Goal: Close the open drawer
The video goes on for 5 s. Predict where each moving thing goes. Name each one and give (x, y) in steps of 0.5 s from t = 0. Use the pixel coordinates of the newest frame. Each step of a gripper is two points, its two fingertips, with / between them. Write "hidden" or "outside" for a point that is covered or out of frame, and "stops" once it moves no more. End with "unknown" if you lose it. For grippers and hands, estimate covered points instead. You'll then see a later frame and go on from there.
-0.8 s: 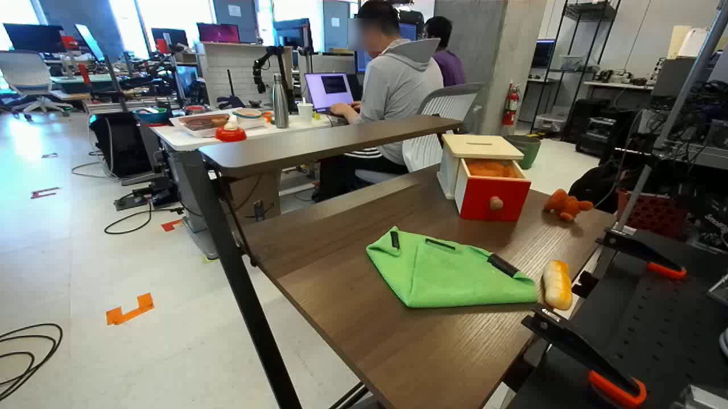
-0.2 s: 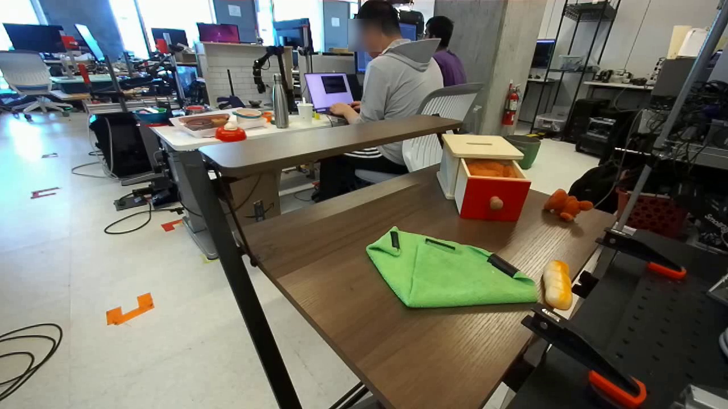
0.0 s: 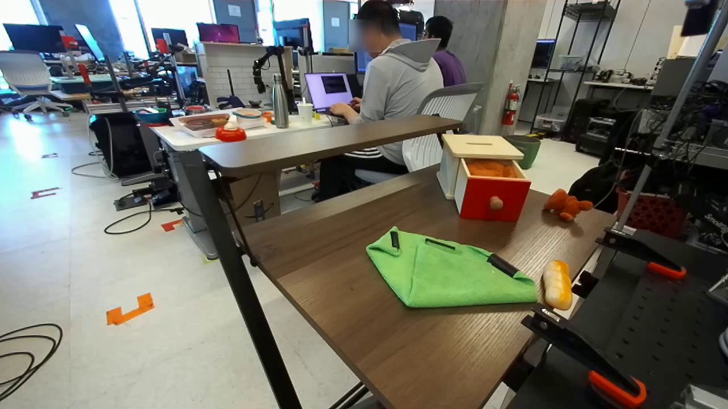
red-fronted wooden drawer: (491, 190) (491, 190) (491, 190) (491, 190) (491, 190) (491, 190) (491, 190) (491, 187) (489, 182) (487, 179) (483, 174)
gripper: outside/(697, 36) (647, 102)/(591, 111) (591, 143)/(540, 151) (558, 181)/(512, 189) (539, 201)/(495, 211) (517, 207)/(474, 211) (499, 213)/(479, 214) (494, 213)/(490, 213) (491, 207)/(487, 207) (488, 202)/(484, 202) (485, 196)/(481, 196)

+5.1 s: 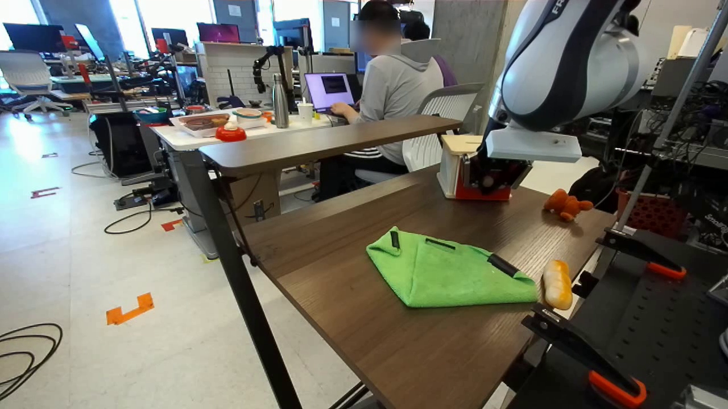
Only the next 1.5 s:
gripper: (484, 195)/(481, 195) (482, 192)/(479, 192) (488, 190)/(472, 189) (500, 187)/(463, 185)

